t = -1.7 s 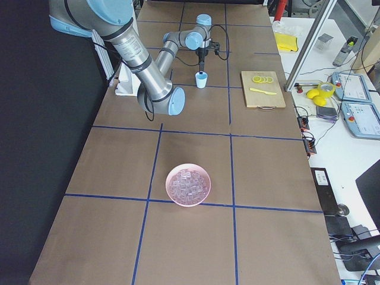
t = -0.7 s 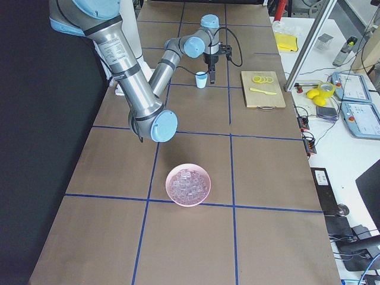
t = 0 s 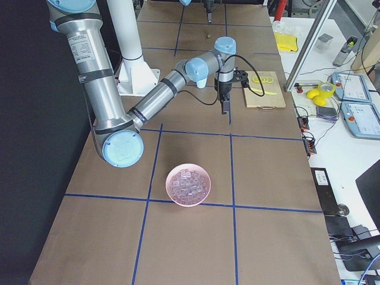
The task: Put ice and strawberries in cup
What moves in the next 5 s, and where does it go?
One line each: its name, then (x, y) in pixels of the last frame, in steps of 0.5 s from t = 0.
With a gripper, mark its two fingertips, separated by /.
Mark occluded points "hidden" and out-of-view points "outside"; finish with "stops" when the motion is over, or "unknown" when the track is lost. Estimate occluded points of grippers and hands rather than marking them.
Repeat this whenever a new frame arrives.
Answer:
small red strawberry: (208, 36) (208, 36) (208, 36) (208, 36) (208, 36) (208, 36) (210, 35) (211, 33) (212, 32) (209, 42) (207, 52)
robot's left gripper: (208, 19)/(208, 25) (209, 29)/(211, 35) (209, 30)/(210, 36) (208, 31)/(210, 37) (208, 31)/(209, 37) (207, 33)/(208, 39) (206, 35)/(208, 39) (206, 34)/(207, 36) (210, 32)/(211, 34) (212, 41)/(214, 43) (205, 52)/(207, 54)
robot's right gripper: (220, 101)/(224, 114) (221, 112)/(225, 127) (221, 114)/(226, 128) (221, 114)/(226, 129) (221, 114)/(225, 129) (221, 114)/(225, 129) (221, 114)/(225, 129) (221, 114)/(225, 129) (218, 125)/(222, 141) (216, 153)/(220, 172) (208, 183)/(212, 204)

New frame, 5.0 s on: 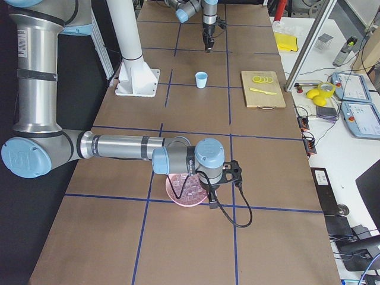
small red strawberry: (207, 51) (204, 61) (202, 71) (202, 71) hidden hidden hidden hidden hidden hidden hidden
robot's left gripper: (206, 51)/(207, 53) (200, 65)/(202, 67) (200, 70)/(201, 72) (199, 70)/(201, 73) (199, 67)/(203, 74) (203, 61)/(207, 68) (210, 41)/(212, 48) (218, 20)/(217, 27) (218, 3)/(217, 9) outside/(211, 4) outside
robot's right gripper: (209, 181)/(213, 203) (205, 188)/(208, 209) (204, 189)/(207, 210) (204, 189)/(206, 211) (204, 188)/(207, 210) (205, 187)/(208, 209) stops

